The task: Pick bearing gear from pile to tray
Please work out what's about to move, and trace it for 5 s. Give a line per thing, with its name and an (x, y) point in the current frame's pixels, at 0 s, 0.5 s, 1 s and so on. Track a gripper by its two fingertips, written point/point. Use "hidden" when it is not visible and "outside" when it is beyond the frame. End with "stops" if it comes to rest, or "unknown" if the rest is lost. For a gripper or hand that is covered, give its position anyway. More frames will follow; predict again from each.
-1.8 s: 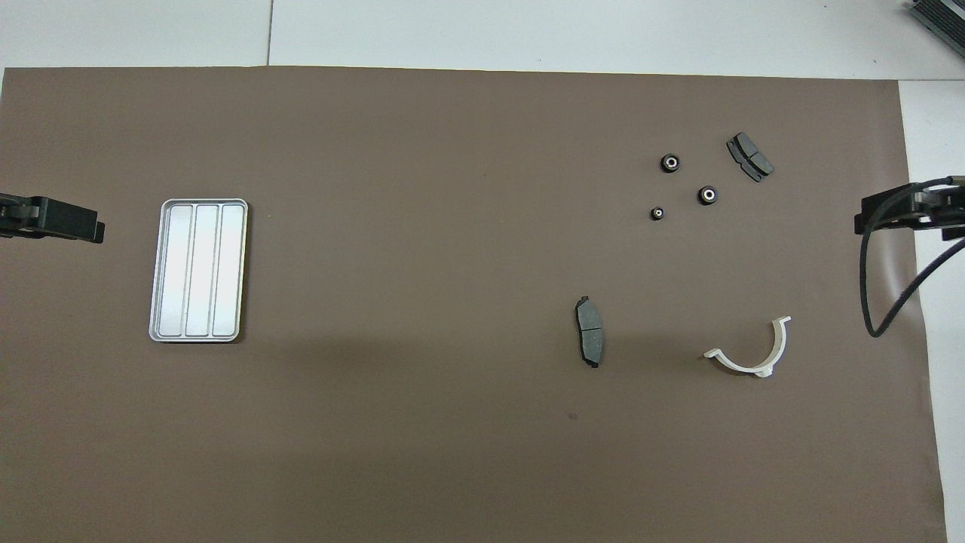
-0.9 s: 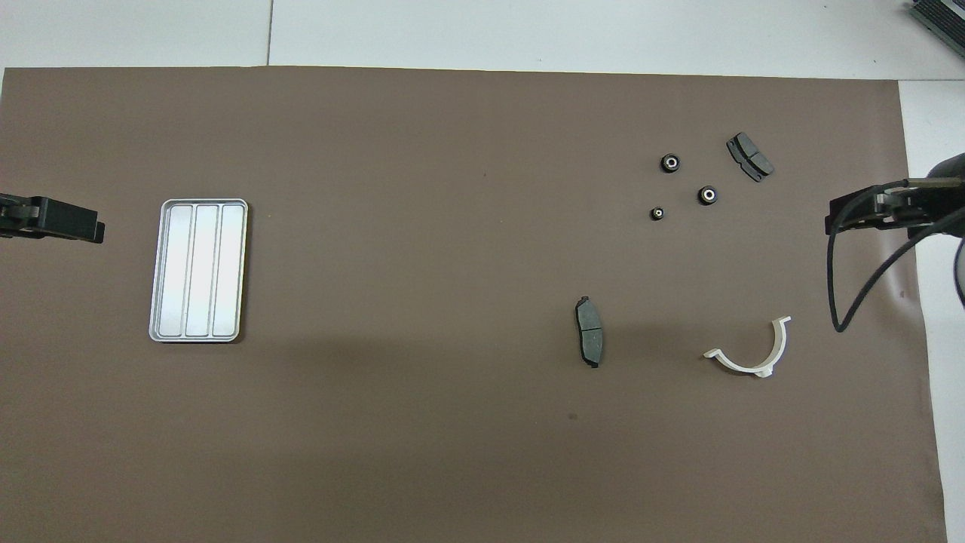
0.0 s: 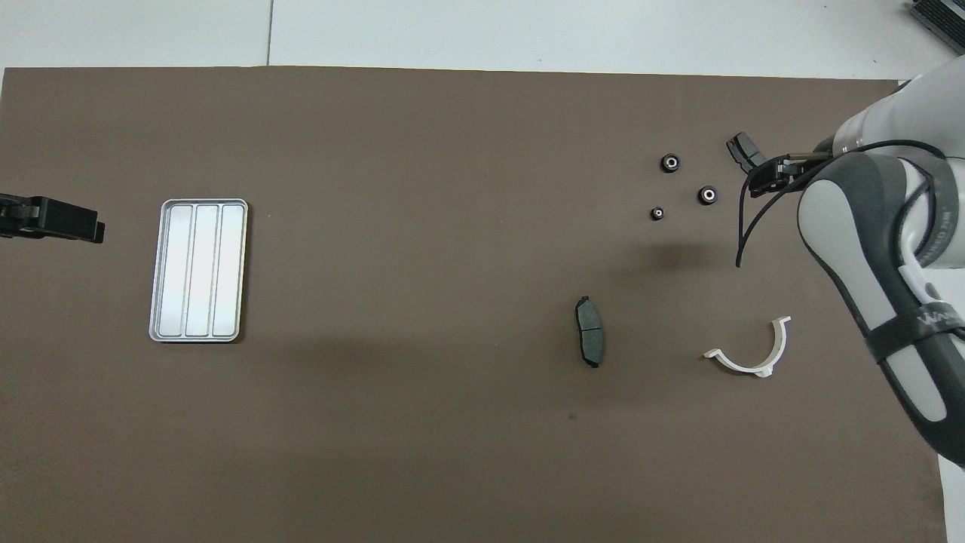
robot's right gripper: (818, 188)/(755, 186) (788, 179)/(731, 177) (751, 181)/(699, 182) (737, 183)/(692, 184) (728, 186)/(696, 187) (723, 192)/(694, 191) (717, 194)/(694, 193) (714, 194)/(695, 193) (711, 183)/(691, 183) (630, 164)/(609, 166) (518, 195)/(496, 199)

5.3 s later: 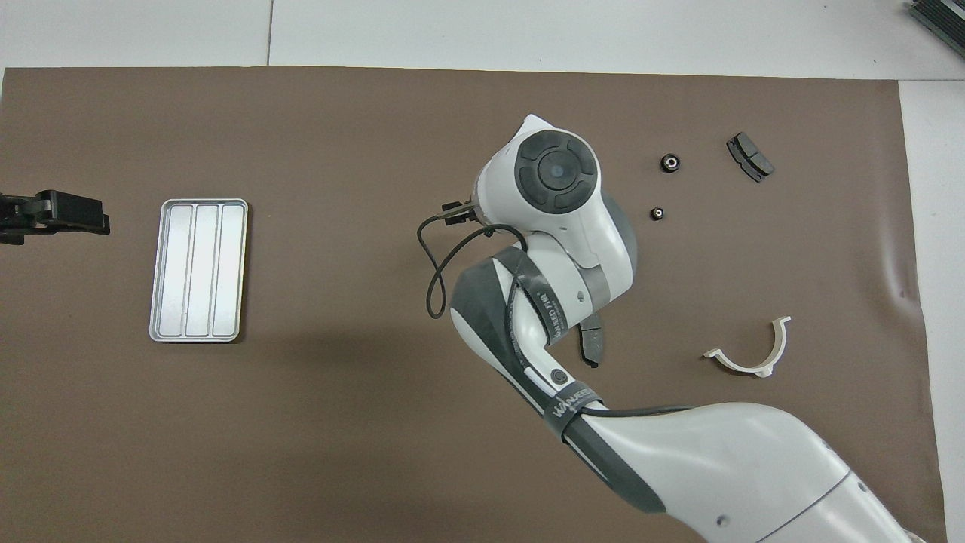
black bearing gear: hidden hidden hidden hidden (368, 268) (368, 268) hidden hidden (247, 243) (227, 255) (192, 277)
robot's left gripper: (103, 218)/(23, 231) (137, 214)/(63, 236) (139, 214)/(66, 237) (233, 199)/(171, 225) (356, 223)/(307, 251) (375, 250)/(343, 268) (380, 256)/(353, 272) (372, 262)/(356, 272) (313, 247)/(294, 256) (155, 249)/(134, 256) (189, 282)/(170, 288)
robot's right gripper: (453, 217)/(432, 222) (383, 254)/(362, 259) (390, 251)/(353, 259) (430, 223)/(387, 230) (552, 163)/(515, 167) (642, 138)/(605, 141) (686, 133)/(651, 134) (687, 137)/(654, 138) (684, 150)/(652, 151) (684, 159)/(656, 159) (678, 160)/(660, 160)

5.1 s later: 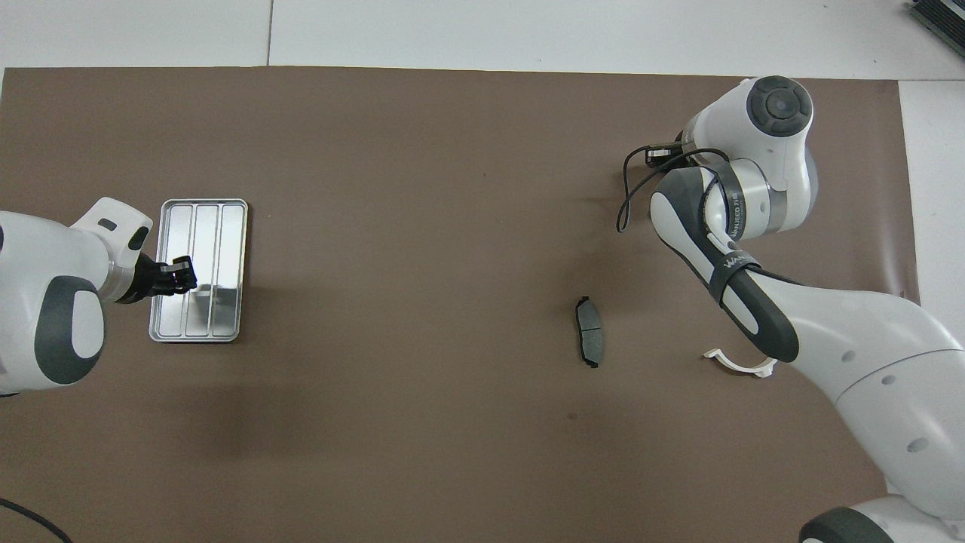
black bearing gear: hidden hidden hidden hidden hidden hidden (383, 249) (383, 249) (383, 249) hidden (264, 210)
robot's left gripper: (192, 285)/(173, 291) (206, 271)/(157, 286) (189, 242)/(132, 260) (187, 239)/(130, 256) (195, 236)/(137, 252) (207, 235)/(149, 251) (313, 220)/(260, 244) (388, 213)/(342, 238) (396, 235)/(366, 252) (390, 244)/(373, 254) (310, 215)/(291, 225)
robot's right gripper: (678, 160)/(659, 160) (620, 154)/(601, 157) (508, 177)/(488, 181) (405, 215)/(385, 221) (382, 241)/(346, 249) (430, 202)/(387, 208) (569, 151)/(527, 155) (667, 146)/(627, 147) (667, 175)/(634, 173) (669, 204)/(640, 202) (672, 214)/(646, 212)

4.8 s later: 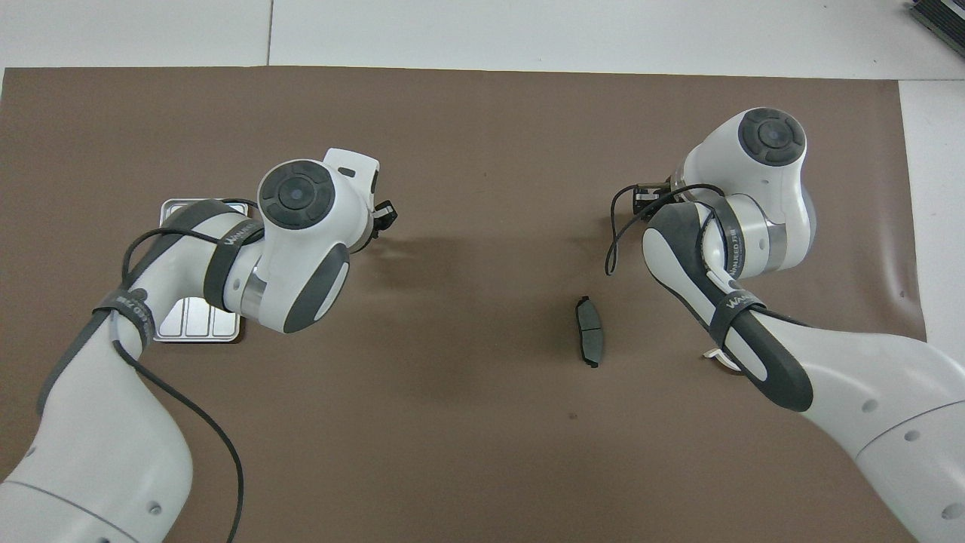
black bearing gear: hidden (248, 229) (212, 274) (216, 296) (217, 306) (217, 306) (217, 306) (217, 306) hidden hidden hidden
robot's left gripper: (368, 230)/(350, 240) (206, 212)/(186, 221) (218, 275)/(198, 284) (223, 296)/(204, 305) (223, 283)/(174, 303) (188, 221)/(128, 246) (195, 213)/(135, 237) (235, 214)/(178, 235) (370, 233)/(325, 258) (399, 256)/(375, 270) (393, 255)/(371, 267)
robot's right gripper: (671, 211)/(644, 210) (676, 215)/(654, 214) (671, 215)/(658, 214) (668, 211)/(655, 210) (558, 203)/(545, 204) (432, 237)/(419, 241) (395, 260)/(372, 265) (431, 217)/(387, 223) (574, 171)/(527, 176) (710, 177)/(655, 184) (887, 195)/(823, 201)

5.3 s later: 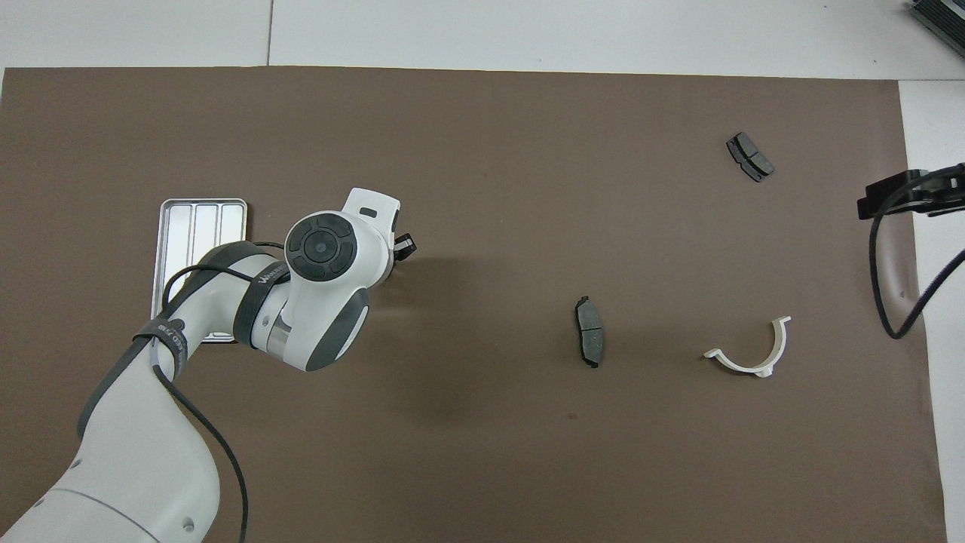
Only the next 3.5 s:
robot's left gripper: (387, 257)/(376, 264) (333, 230)/(321, 236) (188, 231)/(174, 236) (202, 250)/(189, 255) (222, 237)/(180, 252) (203, 228)/(139, 233) (157, 259)/(79, 260) (127, 258)/(43, 258)
robot's right gripper: (947, 206)/(881, 208) (963, 240)/(898, 241) outside/(951, 234) outside/(942, 237) outside/(929, 235) outside/(890, 234) (934, 235)/(856, 235) (933, 237)/(855, 237)

